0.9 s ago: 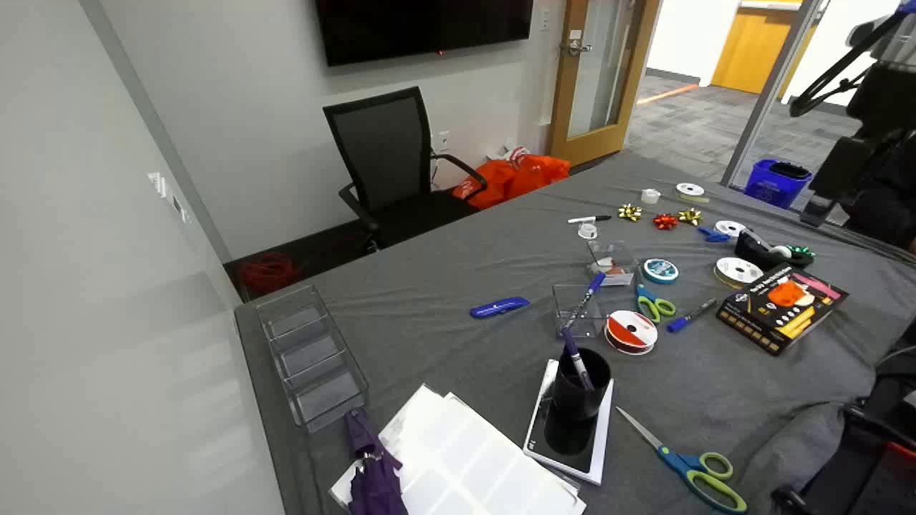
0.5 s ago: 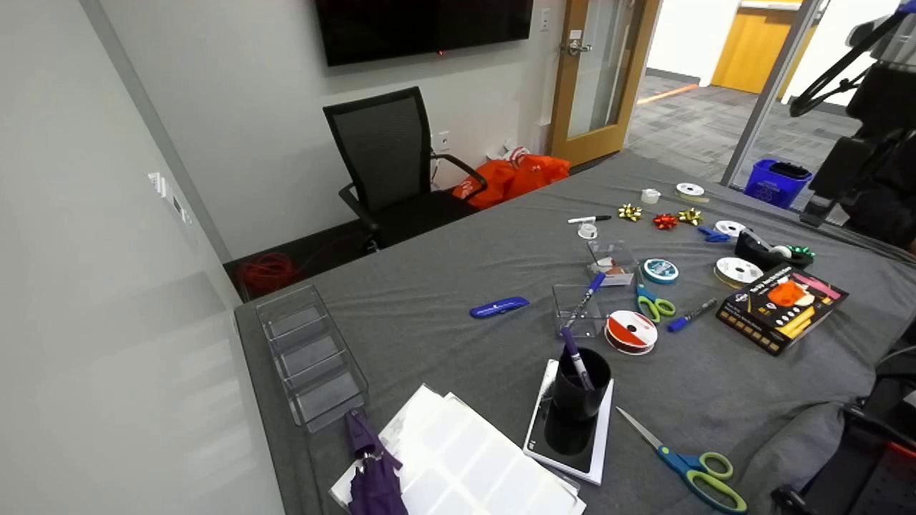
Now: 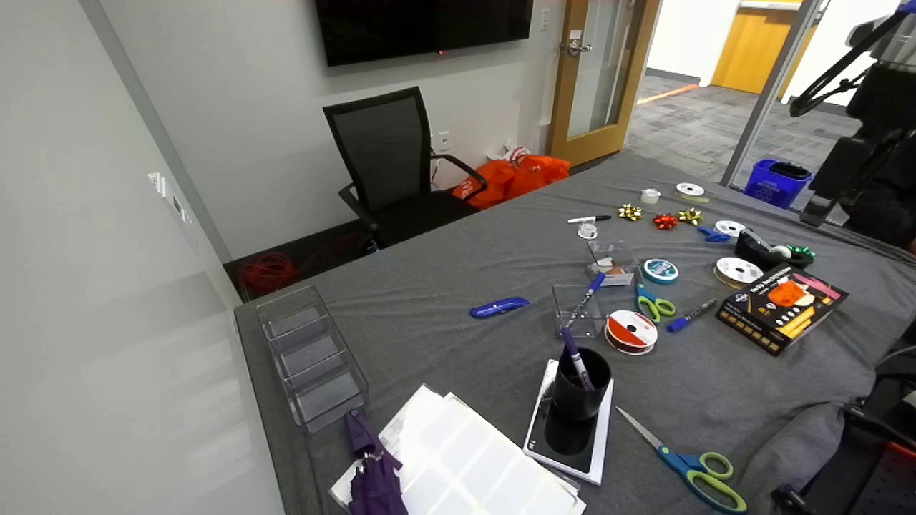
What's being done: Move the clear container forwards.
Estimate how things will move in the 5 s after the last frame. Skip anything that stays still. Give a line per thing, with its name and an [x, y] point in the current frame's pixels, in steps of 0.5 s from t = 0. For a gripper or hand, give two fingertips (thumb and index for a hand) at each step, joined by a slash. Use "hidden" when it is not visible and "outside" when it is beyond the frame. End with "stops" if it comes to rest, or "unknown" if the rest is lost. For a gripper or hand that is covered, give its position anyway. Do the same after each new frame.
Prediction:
human hand: outside outside outside [905, 202]/[899, 213] [885, 209]/[877, 223] [861, 217]/[853, 229] [858, 213]/[852, 225] [883, 193]/[880, 209] [902, 162]/[899, 176] [900, 184]/[897, 198] [897, 193]/[895, 209]
gripper: [839, 198]/[811, 218] [839, 198]/[811, 218] [839, 198]/[811, 218] [839, 199]/[809, 217] [772, 194]/[725, 190] [709, 205]/[657, 189] [671, 228]/[621, 210] [663, 244]/[611, 234] [662, 247]/[611, 238] [644, 284]/[597, 276] [636, 314]/[591, 310]

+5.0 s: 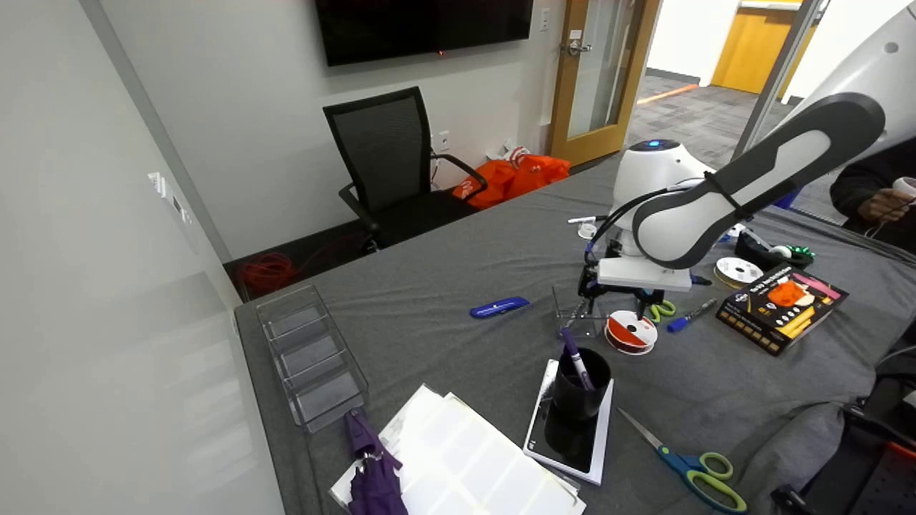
clear square container: [578, 310] [578, 309] [577, 307] [577, 306] [580, 293] [610, 300] [664, 330] [709, 347] [717, 352] stops
blue-capped marker: [584, 302] [583, 301] [582, 301] [581, 300] [584, 289] [616, 296] [669, 321] [710, 340] stops
human hand: [897, 193]/[895, 209] [901, 187]/[898, 203] [904, 181]/[902, 197] [908, 175]/[907, 190] outside outside outside outside outside outside outside
gripper: [636, 314]/[591, 310] [625, 320]/[591, 316] [610, 319]/[600, 318] [599, 315]/[597, 314] [602, 304]/[599, 304] [637, 306]/[635, 306] [699, 333]/[697, 334] [739, 341]/[738, 342] [745, 321]/[737, 330] [755, 309]/[735, 328] [774, 291]/[747, 311]

